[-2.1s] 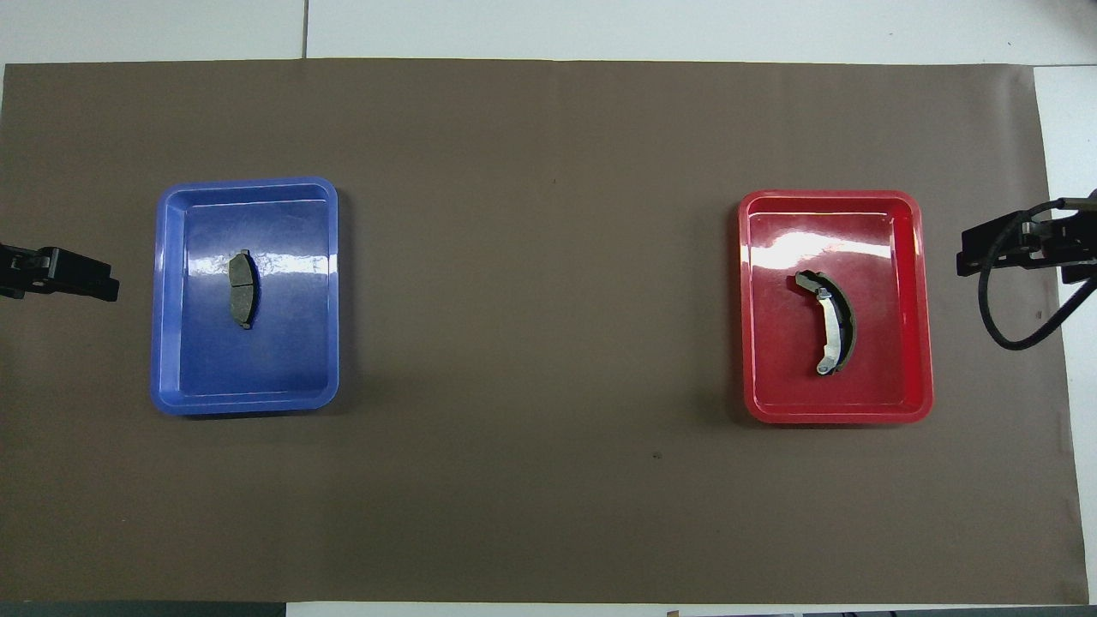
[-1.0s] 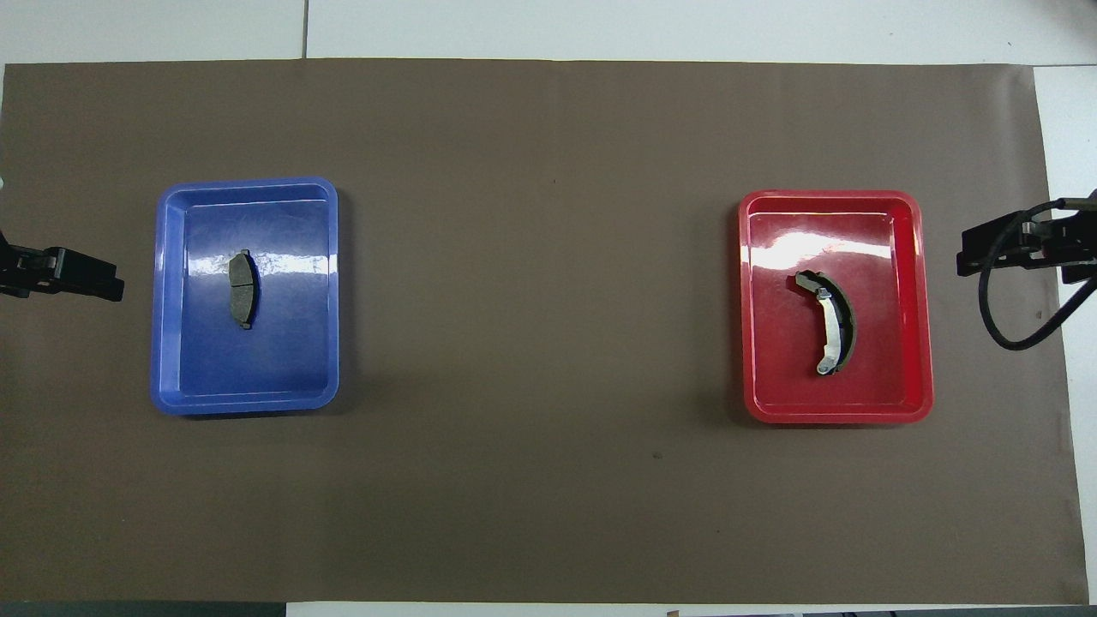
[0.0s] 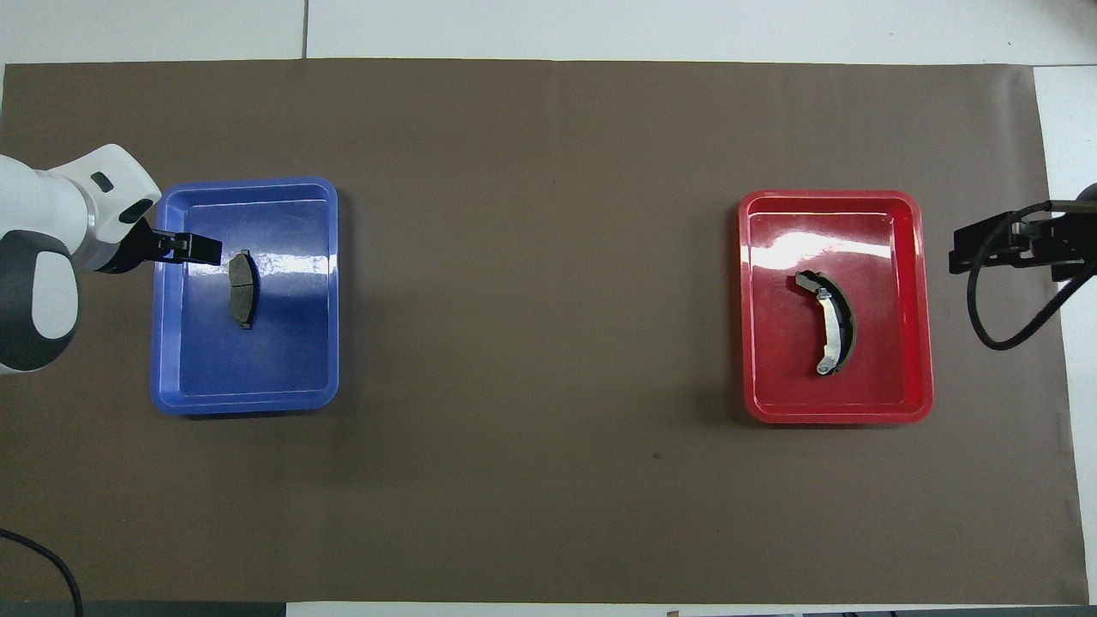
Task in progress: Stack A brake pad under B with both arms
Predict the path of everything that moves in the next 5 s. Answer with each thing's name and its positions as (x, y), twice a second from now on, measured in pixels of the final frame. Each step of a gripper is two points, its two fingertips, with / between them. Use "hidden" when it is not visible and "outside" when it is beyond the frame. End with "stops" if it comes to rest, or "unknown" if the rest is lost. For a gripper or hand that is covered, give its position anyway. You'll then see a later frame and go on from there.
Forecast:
small dark grey brake pad: (242, 290) (242, 290) (242, 290) (239, 290) (270, 291) (345, 290) hidden hidden hidden (531, 317) (531, 317)
curved black and silver brake shoe: (830, 320) (830, 320) (830, 320) (830, 320) (828, 321) (832, 319) (853, 310) (817, 298) (734, 296) (642, 298) (576, 298)
robot's left gripper: (207, 251)/(138, 248) (238, 266)/(175, 264) (255, 281)/(200, 282) (249, 285)/(219, 285) (261, 282)/(235, 282) (404, 292)/(377, 292) (523, 309)/(497, 310) (555, 312)/(505, 314) (519, 290)/(458, 295) (339, 274)/(267, 274) (174, 280)/(93, 281)
robot's right gripper: (1056, 268)/(959, 261) (956, 294)/(878, 296) (878, 308)/(816, 316) (869, 316)/(810, 325) (858, 322)/(806, 329) (845, 319)/(818, 323) (872, 311)/(842, 312) (845, 302)/(813, 303) (763, 300)/(731, 303) (683, 304)/(652, 306) (574, 293)/(545, 292)

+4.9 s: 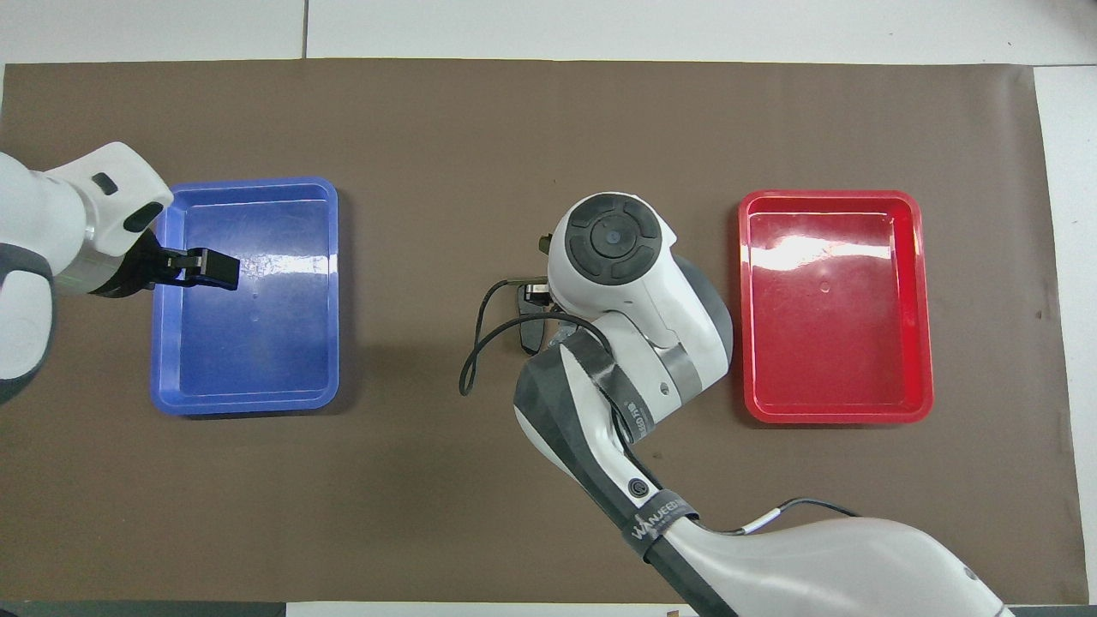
curved black and silver brake shoe: (576, 298) hidden (537, 314) stops
robot's left gripper: (215, 276)/(137, 277) (86, 284)/outside (77, 289)/outside stops
robot's right gripper: (589, 298)/(559, 297) (564, 309)/(536, 308) (560, 318)/(532, 317) (558, 320)/(531, 319) (576, 318)/(518, 316) (714, 253)/(645, 244) (895, 268)/(817, 260) (1030, 286)/(942, 273) (1085, 272)/(983, 263) (1070, 271)/(970, 263) (1069, 277)/(969, 267)

